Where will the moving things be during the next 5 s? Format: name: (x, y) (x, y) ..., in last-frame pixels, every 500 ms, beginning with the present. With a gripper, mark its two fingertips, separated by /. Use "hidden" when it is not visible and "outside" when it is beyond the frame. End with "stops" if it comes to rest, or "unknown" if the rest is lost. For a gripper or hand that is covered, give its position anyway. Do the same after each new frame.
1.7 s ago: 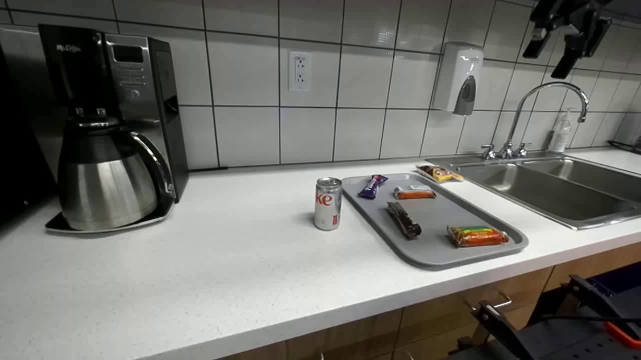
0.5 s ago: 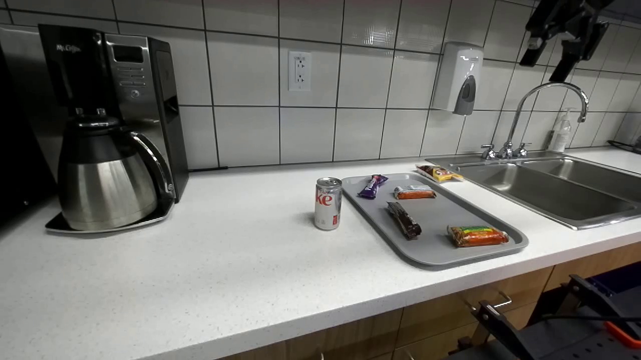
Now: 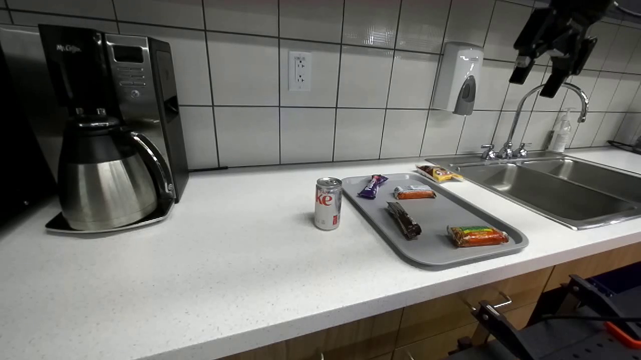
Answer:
gripper: (544, 96)/(518, 85) (520, 114)/(492, 109) (490, 129)/(458, 128) (465, 144)/(431, 144) (447, 150)/(412, 148) (424, 155)/(390, 151) (407, 160)/(375, 156) (396, 167)/(365, 164) (390, 173)/(360, 171) (387, 180)/(358, 178) (385, 184)/(356, 181)

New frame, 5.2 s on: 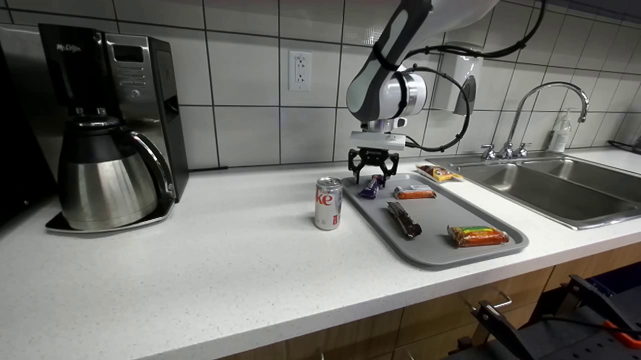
purple snack bar: (373, 186) (371, 186) (367, 178) (362, 168) (349, 161) (336, 158) (329, 165) (324, 178) (322, 183) stops
gripper: (383, 186)/(358, 184) (375, 187)/(366, 186) (373, 183)/(365, 182) (366, 169)/(360, 168) (352, 161)/(346, 160) (335, 156)/(329, 155) (332, 165)/(326, 164) (325, 177)/(319, 176) (325, 183)/(315, 182) (332, 176)/(306, 172) (340, 166)/(312, 160)

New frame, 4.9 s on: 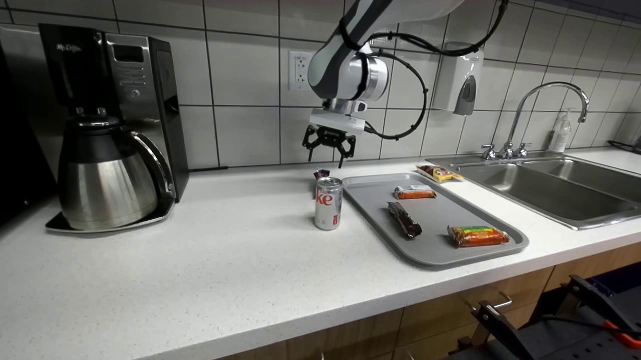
gripper: (339, 167)/(311, 162) (348, 157)/(320, 151) (367, 159)/(337, 153) (389, 163)/(357, 158) (405, 171)/(371, 167) (417, 181)/(381, 177) (424, 191)/(387, 189) (428, 200)/(391, 198) (428, 210)/(391, 208) (425, 214)/(389, 212) (415, 218)/(397, 218)

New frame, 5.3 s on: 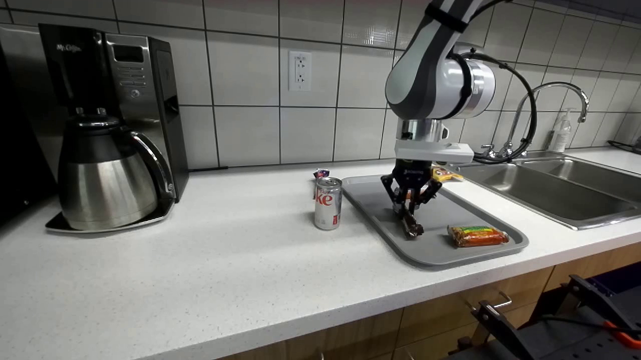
dark brown snack bar: (408, 220) (402, 211) (397, 202) (394, 198) (387, 196) (373, 202) (372, 210) (374, 222) (374, 230) (372, 242) (368, 250)
gripper: (409, 219)/(402, 218) (404, 216)/(398, 215) (398, 202)/(392, 202) (396, 197)/(389, 197) (387, 194)/(380, 194) (373, 200)/(366, 200) (372, 208)/(364, 208) (374, 218)/(366, 219) (373, 226)/(365, 227) (373, 238)/(364, 239) (368, 245)/(359, 246)

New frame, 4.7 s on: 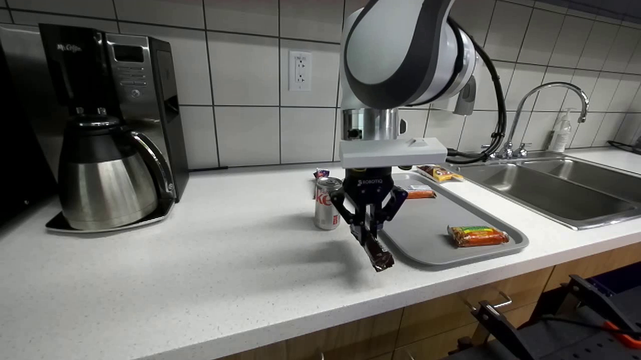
dark brown snack bar: (372, 246) (366, 253) (363, 257) stops
gripper: (371, 241)/(363, 242) (366, 247)/(358, 248) (367, 249)/(349, 251) (377, 238)/(334, 243) (380, 222)/(335, 225) (395, 204)/(351, 205) (420, 191)/(375, 189) (442, 187)/(397, 184) (454, 184)/(409, 179) (457, 187)/(414, 180) (462, 193)/(421, 185)

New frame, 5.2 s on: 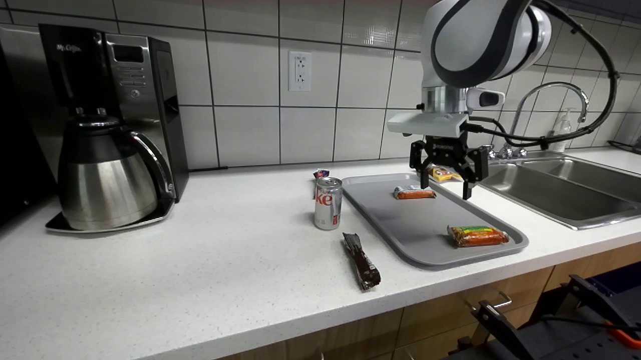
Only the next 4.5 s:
gripper: (465, 197)/(425, 188) (479, 210)/(439, 199) (494, 218)/(455, 206) (505, 220)/(466, 208) (501, 225)/(463, 211) (496, 231)/(460, 215) (498, 240)/(462, 222) (500, 245)/(464, 226) (497, 249)/(469, 233) (487, 245)/(472, 236)

